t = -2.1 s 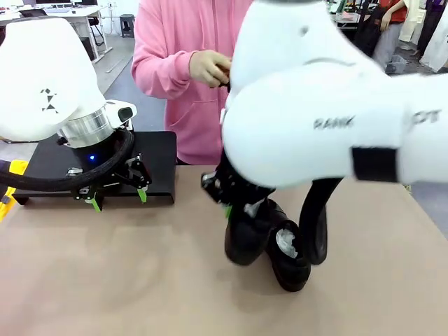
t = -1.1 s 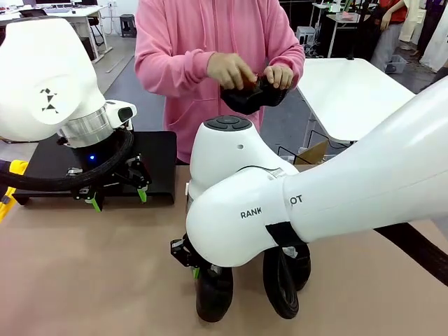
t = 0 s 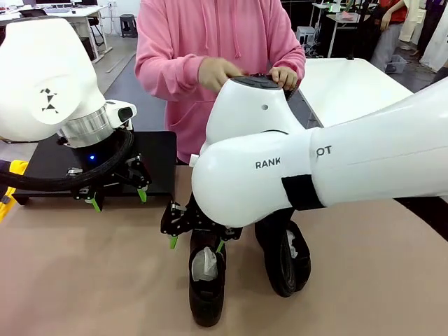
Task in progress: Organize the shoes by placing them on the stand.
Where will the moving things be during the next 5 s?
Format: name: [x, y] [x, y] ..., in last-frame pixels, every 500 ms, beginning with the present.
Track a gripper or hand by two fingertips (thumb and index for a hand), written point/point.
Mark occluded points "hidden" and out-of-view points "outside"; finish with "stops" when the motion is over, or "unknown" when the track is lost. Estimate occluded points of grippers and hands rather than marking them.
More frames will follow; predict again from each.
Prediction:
black leather shoe: [207, 272] [207, 272] [207, 272] [207, 272] [207, 272] [207, 272] [207, 272] [207, 272] [205, 272] [205, 272] [197, 259]
black leather shoe: [260, 92] [258, 81] [262, 68] [263, 65] [263, 61] [265, 58] [262, 62] [267, 55] [274, 69] [274, 72] [272, 75]
wooden shoe brush: [234, 84] [236, 79] [241, 64] [244, 56] [245, 53] [244, 51] [246, 52] [245, 53] [240, 62] [240, 64] [244, 67]
hand on the left: [242, 73]/[245, 81] [239, 69]/[240, 79] [235, 56]/[242, 59] [237, 45]/[244, 44] [241, 40]/[249, 38] [244, 36]/[251, 36] [246, 35]/[256, 35] [246, 37]/[256, 38] [243, 46]/[250, 47] [246, 48]/[253, 50] [254, 50]/[258, 55]
hand on the right: [270, 73]/[276, 82] [274, 72]/[273, 87] [279, 71]/[269, 90] [276, 72]/[258, 88] [276, 71]/[257, 86] [277, 69]/[254, 81] [274, 72]/[247, 80] [281, 63]/[249, 76] [267, 72]/[254, 77] [276, 78]/[265, 83] [290, 83]/[278, 89]
robot's left gripper: [143, 200]/[103, 208] [143, 200]/[102, 208] [143, 200]/[102, 208] [143, 200]/[102, 208] [152, 201]/[111, 210] [187, 232]/[146, 244] [196, 258]/[156, 262] [197, 278]/[157, 278] [193, 293]/[166, 291] [189, 290]/[181, 290] [188, 284]/[186, 284]
robot's right gripper: [214, 249]/[173, 244] [215, 255]/[174, 250] [215, 255]/[174, 250] [271, 219]/[229, 213] [383, 207]/[339, 190] [396, 213]/[351, 194] stops

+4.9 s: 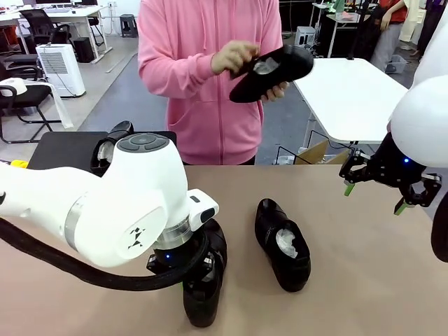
black leather shoe: [205, 272] [167, 206] [139, 157] [141, 152] [143, 146] [143, 147] [144, 151] stops
black leather shoe: [272, 73] [276, 82] [287, 85] [286, 85] [286, 86] [278, 89] [272, 93] [267, 97] [261, 102] [300, 152] [323, 220]
wooden shoe brush: [242, 65] [251, 75] [244, 87] [244, 82] [244, 76] [247, 75] [221, 79] [204, 88] [197, 98] [207, 102] [202, 106]
hand on the left: [251, 48]/[258, 51] [266, 59]/[260, 69] [251, 71]/[255, 76] [253, 66]/[253, 74] [255, 61]/[251, 73] [262, 60]/[256, 71] [227, 67]/[227, 76] [205, 77]/[208, 86] [198, 87]/[202, 99] [209, 92]/[211, 105] [206, 97]/[202, 111]
hand on the right: [287, 83]/[275, 88] [301, 82]/[292, 90] [311, 86]/[304, 93] [302, 88]/[290, 95] [293, 90]/[277, 98] [285, 75]/[272, 104] [281, 77]/[267, 107] [275, 81]/[260, 107] [267, 81]/[252, 108] [297, 130]/[316, 144] [314, 197]/[343, 213]
robot's left gripper: [189, 288]/[187, 288] [156, 231]/[154, 231] [129, 179]/[127, 179] [132, 159]/[130, 159] [133, 161]/[132, 161] [134, 162]/[131, 162] [144, 158]/[126, 160] [146, 149]/[126, 152] [146, 151]/[127, 154] [147, 150]/[128, 153] [163, 139]/[143, 142]
robot's right gripper: [394, 212]/[349, 193] [394, 212]/[349, 193] [394, 212]/[349, 193] [394, 212]/[349, 193] [394, 212]/[349, 193] [394, 212]/[349, 193] [394, 212]/[349, 193] [394, 212]/[349, 193] [394, 212]/[349, 193] [394, 212]/[349, 193] [422, 216]/[371, 196]

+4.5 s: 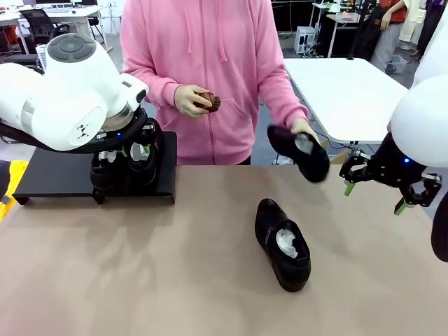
black leather shoe: [300, 152] [323, 220] [329, 242] [327, 246] stops
wooden shoe brush: [207, 102] [202, 106] [204, 111] [203, 111] [199, 108] [205, 104] [195, 104] [199, 106] [199, 105] [200, 104] [195, 102]
hand on the left: [209, 92]/[211, 105] [206, 97]/[202, 111] [209, 101]/[204, 116] [207, 101]/[204, 116] [201, 97]/[201, 113] [207, 95]/[211, 109] [197, 94]/[197, 110] [201, 95]/[199, 112] [202, 94]/[199, 111] [202, 93]/[200, 110] [197, 92]/[195, 108]
hand on the right: [297, 130]/[316, 144] [314, 197]/[343, 213] [322, 216]/[350, 234] [317, 211]/[338, 226] [275, 168]/[286, 171] [246, 148]/[247, 152] [259, 156]/[264, 160] [257, 157]/[260, 162] stops
robot's left gripper: [147, 150]/[128, 153] [163, 139]/[143, 142] [159, 162]/[138, 166] [146, 162]/[125, 166] stops
robot's right gripper: [394, 212]/[349, 193] [422, 216]/[371, 196] outside/[408, 216] outside/[408, 216] outside/[408, 215] outside/[400, 209] [426, 210]/[376, 198] [417, 205]/[368, 195] [379, 200]/[334, 195] [331, 197]/[290, 197] [307, 225]/[268, 230]

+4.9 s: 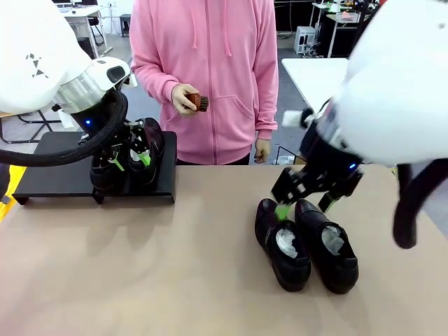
black leather shoe: [283, 245] [283, 245] [283, 245] [283, 245] [283, 245] [283, 245] [282, 245] [282, 245] [281, 244] [243, 251] [205, 257]
wooden shoe brush: [196, 102] [190, 102] [185, 101] [187, 102] [192, 103] [196, 105] [199, 106] [200, 106] stops
hand on the left: [198, 92]/[196, 108] [192, 91]/[190, 108] [187, 90]/[183, 107] [189, 91]/[186, 109] [194, 93]/[190, 110] [199, 94]/[195, 112] [200, 95]/[197, 114] [202, 96]/[199, 115] [203, 97]/[200, 116] stops
robot's right gripper: [317, 214]/[277, 218] [297, 237]/[259, 245] [308, 233]/[270, 238] [319, 228]/[285, 231] [306, 239]/[281, 240] [304, 242]/[279, 242] [310, 248]/[285, 248] [304, 253]/[291, 253] [300, 252]/[299, 252] [281, 231]/[280, 231] [202, 274]/[201, 274]

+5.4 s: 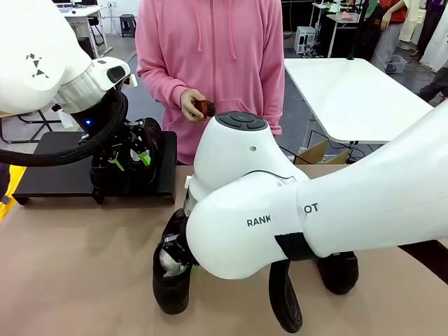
robot's left gripper: [148, 163]/[127, 167] [148, 163]/[126, 167] [148, 163]/[126, 167] [148, 163]/[126, 167] [148, 163]/[126, 167] [161, 165]/[139, 169] [204, 206]/[179, 209] [211, 252]/[185, 251] [212, 265]/[188, 264] [209, 270]/[186, 268] [206, 271]/[196, 270]
robot's right gripper: [188, 271]/[187, 270] [193, 270]/[183, 268] [213, 257]/[183, 250] [224, 257]/[184, 249] [223, 257]/[183, 249] [269, 230]/[229, 216] [344, 205]/[305, 182] [328, 211]/[288, 189] stops

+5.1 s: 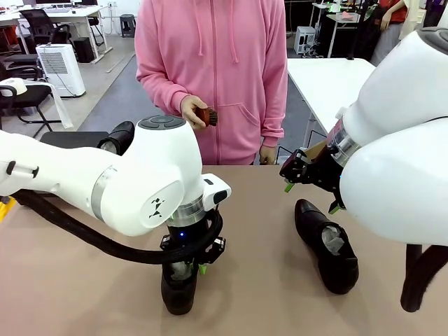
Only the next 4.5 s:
black leather shoe: [183, 263] [180, 251] [159, 199] [84, 142] [41, 124] [39, 136] [42, 142] stops
robot's left gripper: [203, 271]/[197, 271] [198, 268]/[196, 268] [171, 192]/[170, 192] [88, 137]/[86, 137] [46, 126]/[45, 126] [45, 142]/[44, 142] [49, 147]/[48, 147] [49, 148]/[48, 148] [49, 147]/[47, 147] [46, 150]/[45, 150]

